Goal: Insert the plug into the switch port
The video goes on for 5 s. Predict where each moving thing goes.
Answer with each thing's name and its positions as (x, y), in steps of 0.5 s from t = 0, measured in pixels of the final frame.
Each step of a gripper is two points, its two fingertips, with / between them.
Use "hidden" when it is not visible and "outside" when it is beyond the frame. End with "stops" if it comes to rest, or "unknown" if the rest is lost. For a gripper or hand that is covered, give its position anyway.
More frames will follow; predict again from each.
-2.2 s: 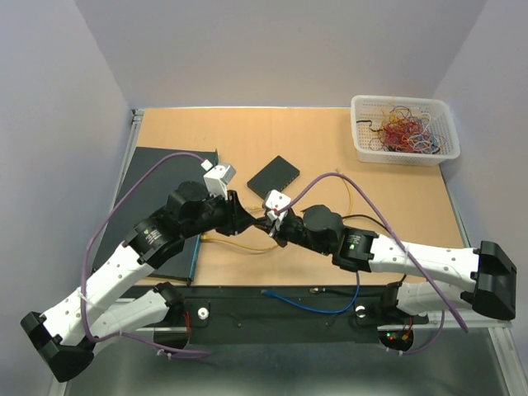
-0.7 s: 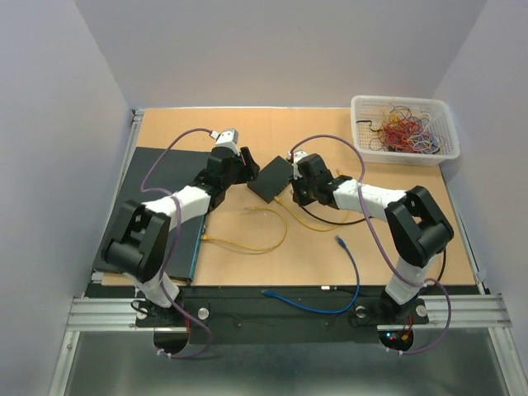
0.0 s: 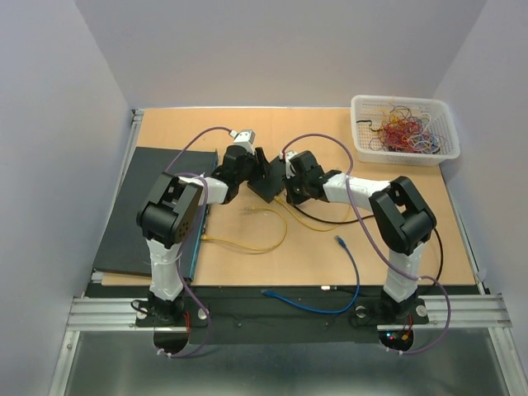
robot's left gripper: (260, 166)/(271, 166) (263, 167)/(274, 168) (263, 167)/(274, 168) (263, 166)/(273, 167) (263, 166)/(273, 167) (263, 166)/(273, 167) (262, 168)/(271, 169) (262, 173)/(271, 173) (264, 183)/(273, 183) stops

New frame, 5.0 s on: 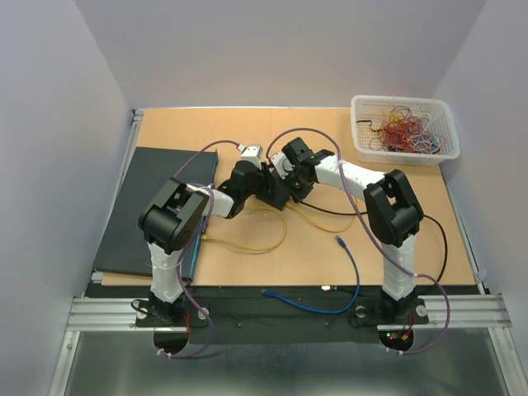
small black network switch: (275, 187) (274, 186) (272, 183) (270, 180) (268, 178) (265, 178) (263, 179) stops
black ethernet cable: (434, 220) (432, 220) (429, 220) (426, 220) (424, 220) (421, 221) stops
yellow ethernet cable: (342, 230) (340, 229) (337, 227) (334, 226) (330, 225) (324, 225) (322, 228) (322, 233) stops
robot's left gripper: (267, 182)/(275, 182) (267, 181)/(275, 182) (266, 179)/(275, 180) (260, 173)/(269, 173) (259, 172)/(268, 172) (254, 170)/(262, 170) (249, 167)/(257, 167) (251, 174)/(261, 175) (240, 172)/(253, 172) (235, 166)/(250, 166) (235, 164)/(249, 164)
robot's right gripper: (293, 201)/(293, 200) (291, 200)/(292, 200) (289, 199)/(289, 198) (282, 193)/(283, 192) (281, 193)/(282, 193) (274, 194)/(275, 193) (260, 192)/(269, 187) (260, 162)/(278, 155) (314, 198)/(329, 197) (325, 229)/(342, 229) (329, 243)/(350, 245)

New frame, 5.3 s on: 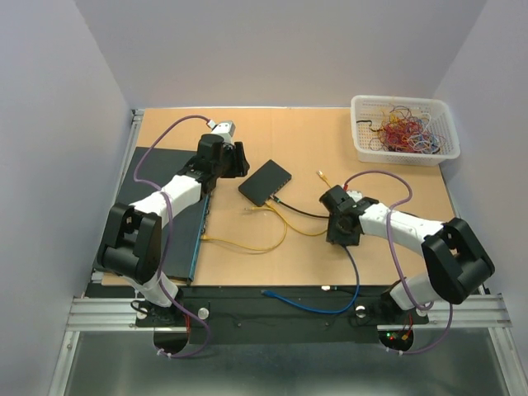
blue ethernet cable: (342, 310) (315, 302) (289, 290) (282, 288) (282, 290) (280, 290) (277, 289) (275, 285) (275, 279) stops
robot's left gripper: (235, 166)/(249, 166) (235, 165)/(249, 165) (255, 171)/(264, 174) (273, 201)/(275, 206) (278, 208)/(279, 211) (275, 202)/(276, 210) (284, 200)/(286, 208) (282, 198)/(282, 200) (278, 183)/(280, 184) (274, 184)/(276, 184) (273, 184)/(276, 184)
robot's right gripper: (333, 241)/(346, 244) (335, 241)/(335, 241) (299, 219)/(299, 219) (287, 218)/(287, 218) (283, 218)/(283, 218) (281, 217)/(281, 217) (275, 217)/(275, 217) (274, 213)/(274, 213) (275, 206)/(279, 194) (265, 202)/(274, 195) (264, 203)/(268, 201)

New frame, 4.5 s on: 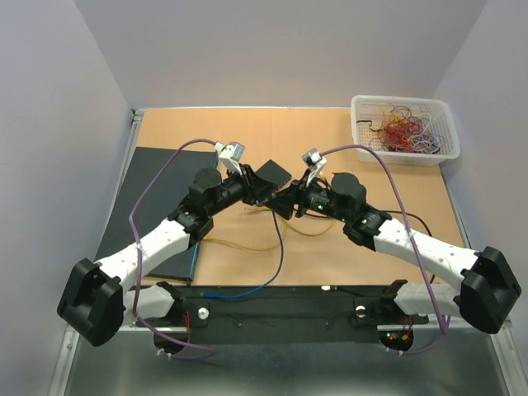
robot's left gripper: (274, 184)/(276, 184) (273, 184)/(276, 184) (274, 183)/(276, 184) (268, 176)/(271, 178) (271, 190)/(273, 194) (272, 191)/(274, 197) (271, 192)/(274, 199) (272, 194)/(272, 194) (266, 183)/(266, 183) (261, 180)/(261, 180) (259, 179)/(260, 179)
robot's right gripper: (265, 202)/(274, 195) (264, 203)/(268, 201) (266, 201)/(267, 200) (269, 215)/(269, 214) (269, 216)/(269, 215) (267, 215)/(267, 214) (264, 210)/(264, 209) (264, 207)/(264, 205) (269, 198)/(272, 194) (261, 195)/(267, 191) (256, 196)/(262, 193)

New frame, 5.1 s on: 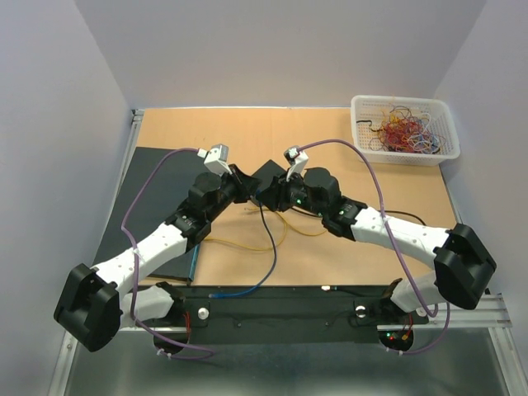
blue ethernet cable: (270, 273) (271, 273) (277, 271) (287, 270) (328, 266) (340, 258) (338, 250) (333, 242) stops
robot's left gripper: (259, 180)/(260, 179) (260, 180)/(260, 180) (260, 179)/(260, 179) (257, 179)/(267, 178) (247, 170)/(257, 168) (241, 154)/(250, 153) (253, 159)/(261, 158) (268, 168)/(274, 169) stops
robot's right gripper: (256, 195)/(262, 192) (256, 197)/(261, 194) (258, 195)/(258, 195) (273, 192)/(273, 192) (314, 197)/(314, 197) (313, 199)/(313, 199) (302, 200)/(302, 200) (289, 201)/(289, 201) (288, 201)/(288, 201) (286, 202)/(286, 202) (291, 197)/(292, 197)

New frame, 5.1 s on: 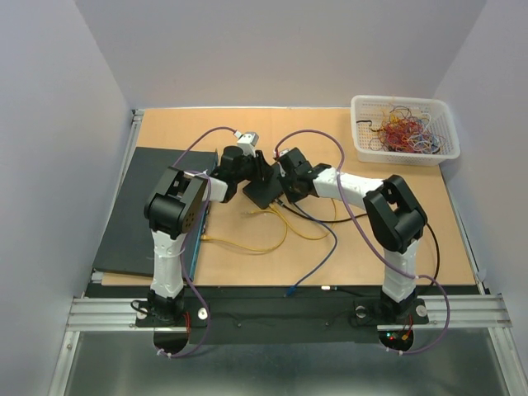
small black network switch: (267, 186) (268, 186) (268, 187) (271, 189) (278, 195) (278, 193) (273, 180) (270, 173) (266, 170) stops
blue ethernet cable: (337, 240) (338, 239) (342, 237) (346, 237) (357, 238) (356, 235) (353, 219) (347, 211) stops
yellow ethernet cable: (323, 237) (323, 237) (323, 238) (327, 239) (335, 244) (336, 242) (334, 231) (332, 225) (331, 219) stops
robot's left gripper: (268, 169)/(274, 170) (268, 169)/(274, 170) (271, 170)/(277, 172) (274, 173)/(280, 175) (280, 179)/(284, 181) (279, 177)/(284, 179) (273, 166)/(278, 168) (268, 159)/(274, 160) (257, 151)/(265, 151) (239, 143)/(249, 142) (191, 167)/(203, 162)
robot's right gripper: (291, 197)/(291, 197) (290, 198)/(290, 198) (290, 199)/(290, 199) (296, 201)/(296, 201) (304, 203)/(304, 203) (302, 200)/(302, 200) (295, 188)/(295, 188) (292, 179)/(292, 179) (286, 175)/(292, 172) (292, 171)/(305, 166) (291, 203)/(311, 192)

